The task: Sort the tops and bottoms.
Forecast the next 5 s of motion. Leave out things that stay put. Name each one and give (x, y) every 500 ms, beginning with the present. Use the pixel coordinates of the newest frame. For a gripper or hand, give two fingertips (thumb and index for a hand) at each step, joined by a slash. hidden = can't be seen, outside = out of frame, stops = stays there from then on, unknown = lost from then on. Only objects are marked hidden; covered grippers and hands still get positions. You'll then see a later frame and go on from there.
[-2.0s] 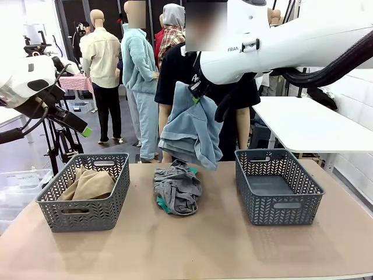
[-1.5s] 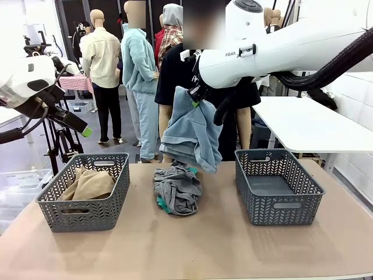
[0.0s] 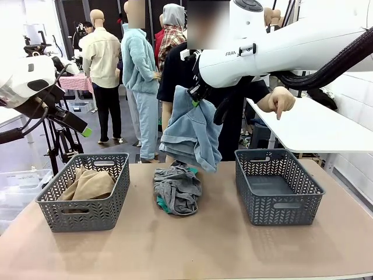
light blue denim shorts: (192, 131) (192, 131) (192, 131) (203, 114) (232, 121) (265, 135) (276, 147) (276, 149) (278, 169) (276, 178) (272, 181)
hand on the right: (274, 109)/(278, 120) (271, 113)/(275, 125) (272, 117)/(276, 129) (270, 117)/(274, 129) (268, 120)/(272, 132) (265, 124)/(269, 136) (242, 152)/(246, 160) outside outside outside outside
robot's right gripper: (197, 104)/(195, 105) (197, 104)/(195, 105) (197, 104)/(195, 105) (207, 88)/(205, 89) (248, 73)/(246, 74) (275, 105)/(273, 105) (285, 119)/(282, 120) (285, 120)/(282, 120) (282, 146)/(280, 147) (272, 169)/(270, 170) (261, 168)/(259, 168)

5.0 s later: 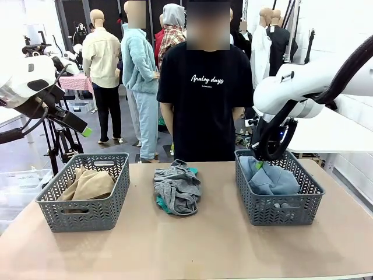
robot's right gripper: (261, 168)/(259, 168) (269, 170)/(266, 170) (275, 165)/(263, 167) (285, 152)/(265, 158) (285, 152)/(265, 157) (285, 152)/(265, 157) (285, 152)/(265, 157) (286, 150)/(267, 157) (283, 130)/(268, 140) (275, 123)/(260, 134) (274, 122)/(260, 134)

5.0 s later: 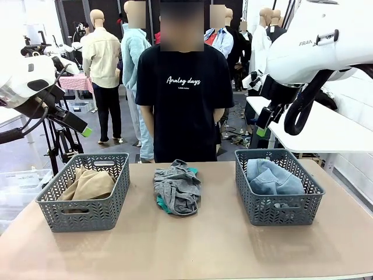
robot's left gripper: (87, 133)/(66, 123) (86, 130)/(65, 120) (101, 133)/(81, 123) (117, 137)/(97, 126) (150, 146)/(132, 134) (153, 149)/(134, 136) (160, 159)/(142, 145) (163, 170)/(148, 156) (169, 181)/(152, 169) (174, 190)/(156, 179) (177, 191)/(165, 185)

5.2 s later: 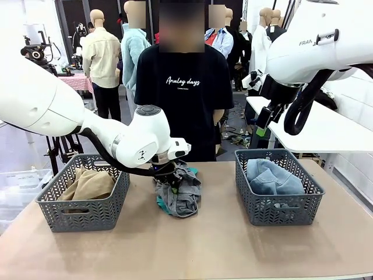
grey garment: (178, 190) (178, 188) (183, 162) (193, 145) (196, 140) stops
hand on the left: outside outside outside outside outside outside outside outside (160, 163)/(154, 169) (131, 131)/(123, 136) (104, 109)/(95, 118)
robot's left gripper: (174, 191)/(166, 187) (170, 187)/(168, 186) (177, 151)/(175, 150) (190, 119)/(188, 118) stops

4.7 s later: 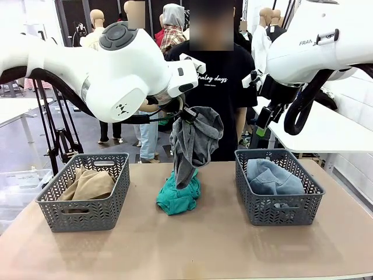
grey garment: (195, 141) (195, 141) (195, 141) (195, 141) (185, 127) (128, 131) (87, 143) (79, 156) (80, 170) (85, 181) (86, 185)
hand on the left: (112, 109)/(101, 114) (99, 110)/(91, 120) (99, 122)/(92, 133) (99, 121)/(92, 132) (101, 121)/(95, 132) (102, 121)/(97, 132) (104, 119)/(97, 129) (132, 130)/(126, 137) (167, 145)/(163, 149) outside outside
robot's left gripper: (190, 119)/(188, 118) (190, 119)/(188, 118) (190, 119)/(188, 118) (190, 119)/(188, 118) (180, 105)/(178, 103) (121, 100)/(119, 99) (77, 112)/(75, 111) (66, 137)/(63, 136) (82, 157)/(79, 156) (84, 178)/(82, 178) (90, 182)/(84, 181)

